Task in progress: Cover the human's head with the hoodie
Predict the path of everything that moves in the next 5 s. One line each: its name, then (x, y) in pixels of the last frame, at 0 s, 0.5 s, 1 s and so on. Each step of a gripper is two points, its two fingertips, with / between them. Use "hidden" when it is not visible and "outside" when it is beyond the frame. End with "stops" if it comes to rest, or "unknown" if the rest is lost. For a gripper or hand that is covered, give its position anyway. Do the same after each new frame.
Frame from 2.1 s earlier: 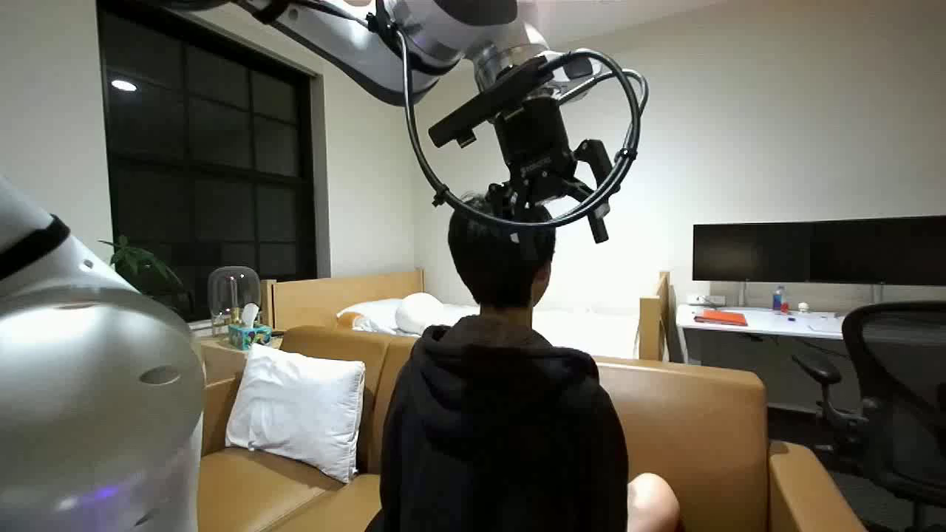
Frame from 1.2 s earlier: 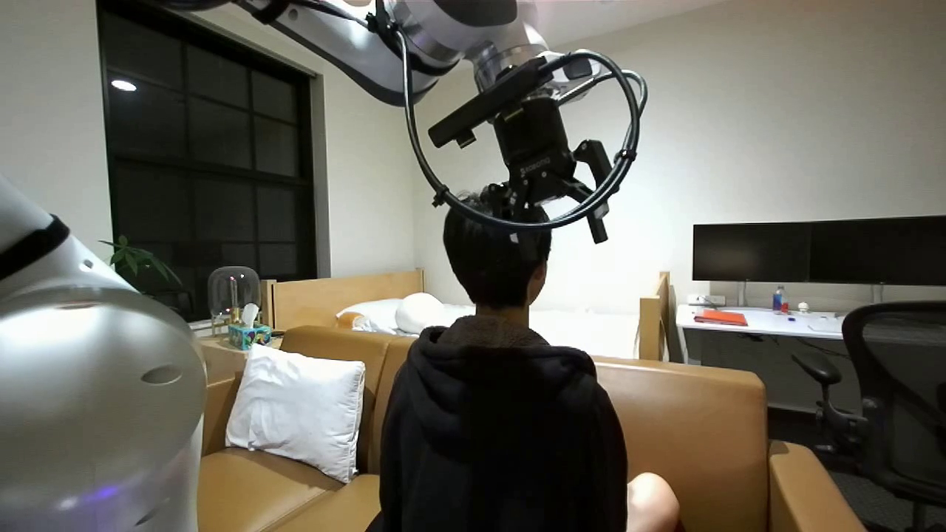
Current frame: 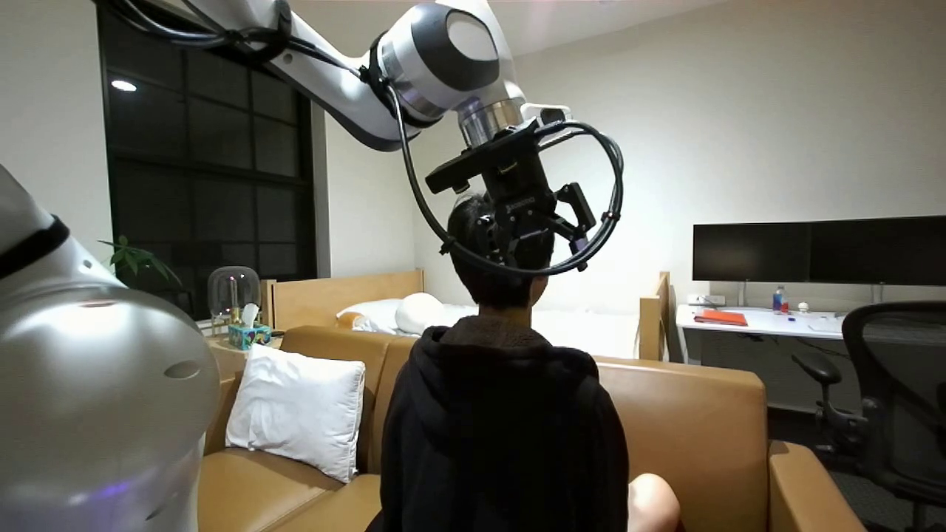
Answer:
gripper: (580, 270)/(521, 285) (565, 255)/(506, 273) (564, 259)/(506, 280) (566, 264)/(515, 288) (564, 264)/(529, 291) (573, 264)/(540, 293) (570, 264)/(537, 293) (538, 269)/(506, 295) (518, 269)/(487, 293) (486, 267)/(457, 289) (464, 273)/(433, 289)

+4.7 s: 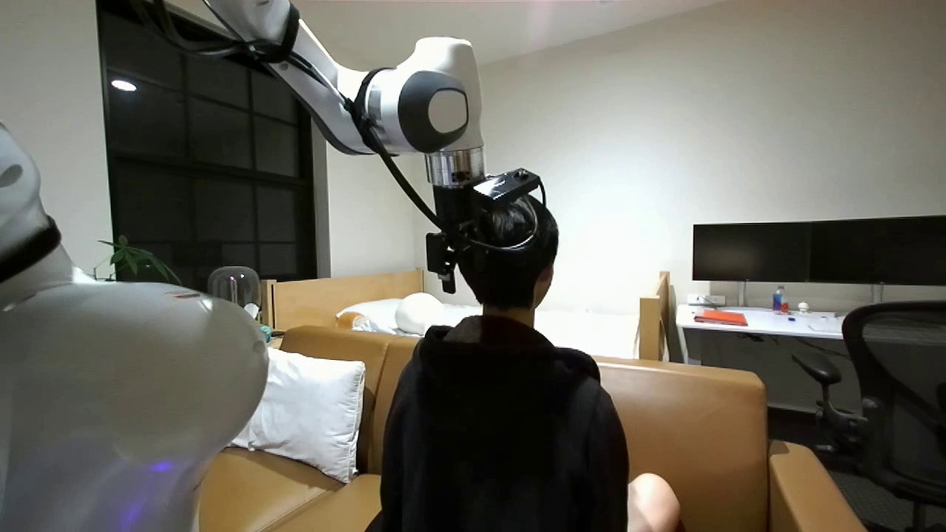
gripper: (480, 270)/(450, 291) (466, 271)/(435, 288) (465, 278)/(435, 296) (466, 287)/(435, 305) (467, 298)/(434, 317) (470, 310)/(436, 329) (466, 317)/(432, 336) (458, 327)/(423, 344) (456, 335)/(419, 352) (457, 337)/(420, 354) (453, 345)/(429, 356)

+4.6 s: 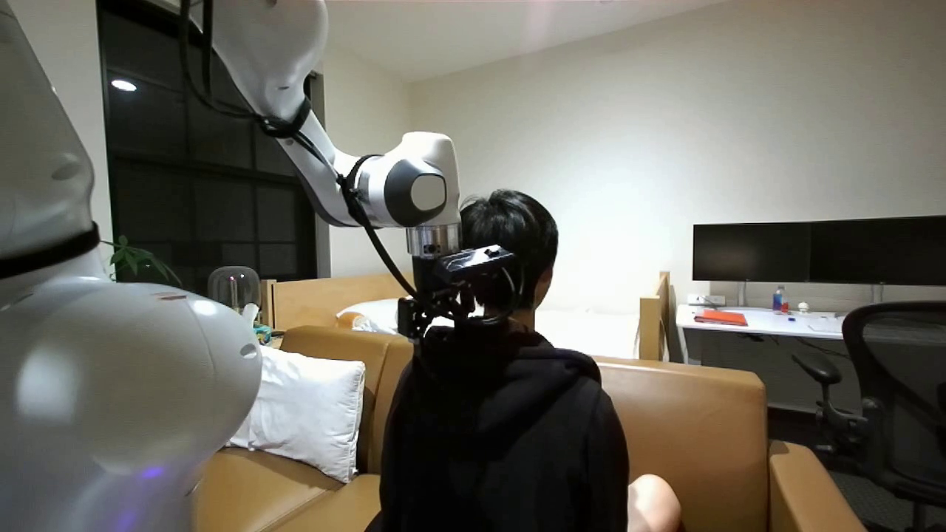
black hoodie: (504, 433) (504, 433) (503, 433) (503, 433) (501, 430) (501, 426) (500, 421) (500, 416) (500, 411) (501, 405) (502, 400)
gripper: (458, 338)/(421, 354) (452, 346)/(431, 356) (448, 348)/(445, 350) (459, 340)/(455, 342) (470, 320)/(467, 322) (478, 307)/(474, 309) (480, 286)/(476, 288) (482, 270)/(478, 272) (494, 254)/(490, 256) (500, 244)/(496, 246) (506, 231)/(502, 233)

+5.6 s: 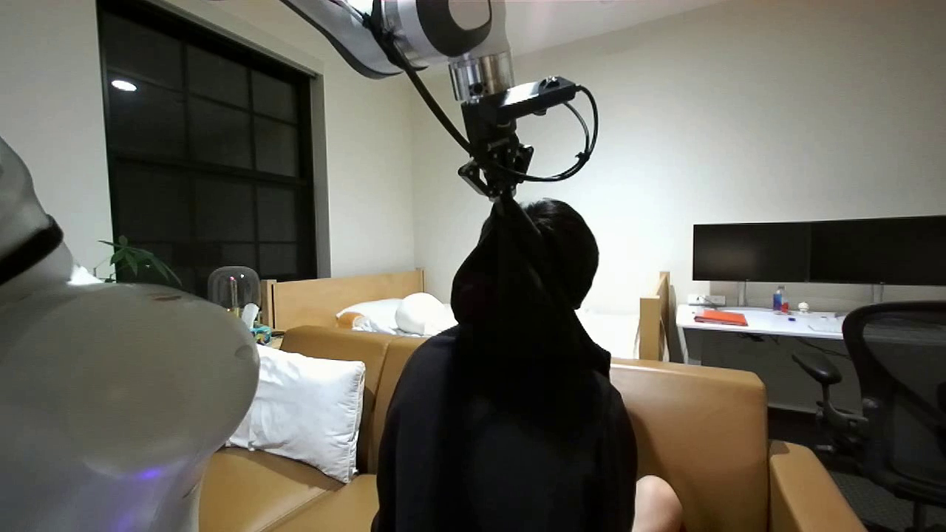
black hoodie: (504, 393) (509, 382) (512, 380) (515, 380) (516, 378) (514, 378) (522, 380) (526, 383) stops
gripper: (508, 212)/(504, 214) (523, 180)/(518, 182) (543, 175)/(539, 177) (563, 179)/(558, 181) (563, 174)/(560, 176) (557, 169)/(554, 171) (584, 181)/(580, 183) (597, 189)/(593, 191) (610, 195)/(606, 196) (635, 210)/(631, 211) (635, 210)/(631, 211)

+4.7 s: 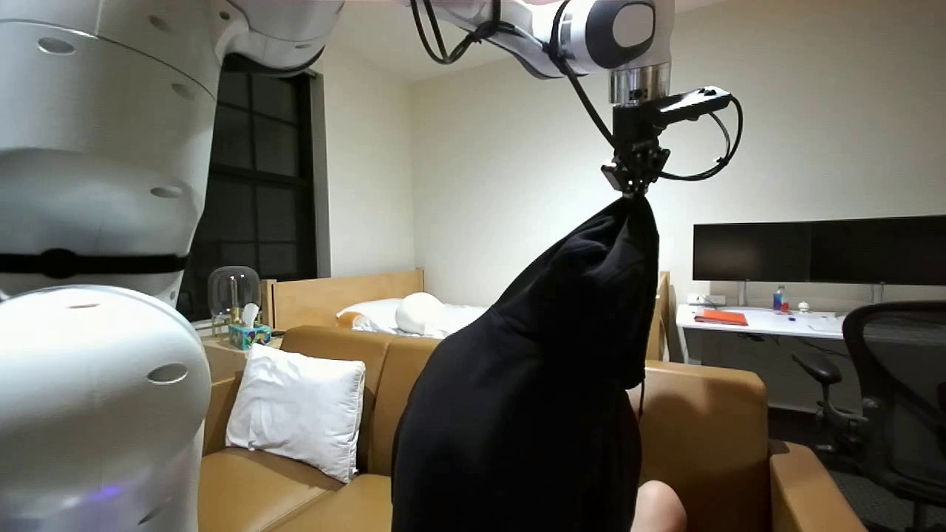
black hoodie: (531, 387) (526, 387) (522, 387) (518, 389) (517, 395) (518, 399) (518, 399) (517, 399) (513, 399) stops
gripper: (636, 210)/(632, 211) (631, 210)/(627, 211) (629, 209)/(625, 210) (611, 218)/(607, 219) (597, 242)/(594, 243) (609, 252)/(605, 253) (606, 253)/(602, 254) (605, 251)/(599, 252) (618, 246)/(595, 251) (631, 229)/(597, 237) (644, 201)/(605, 211)

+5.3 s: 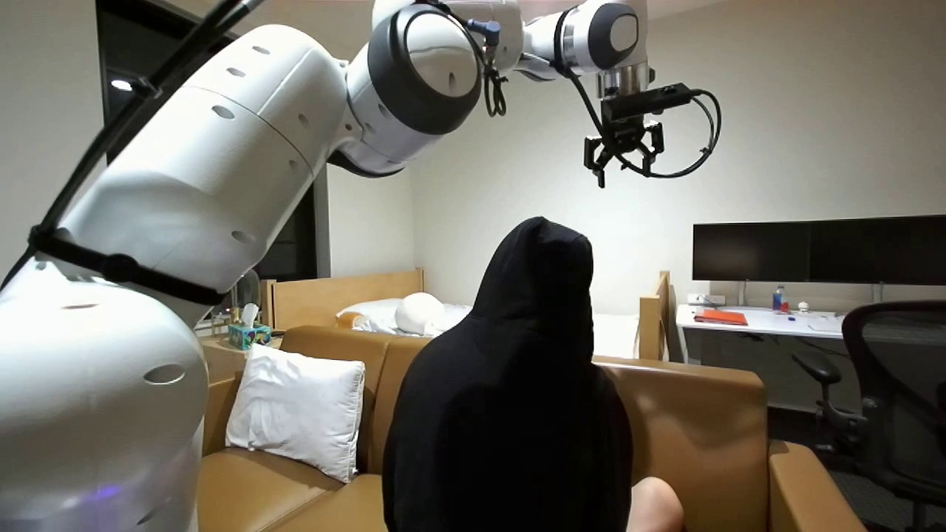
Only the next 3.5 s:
gripper: (645, 177)/(604, 187) (615, 145)/(572, 152) (559, 157)/(520, 158) (513, 175)/(475, 173) (475, 203)/(438, 197) (443, 245)/(409, 236) (429, 274)/(396, 263) (417, 269)/(384, 257)

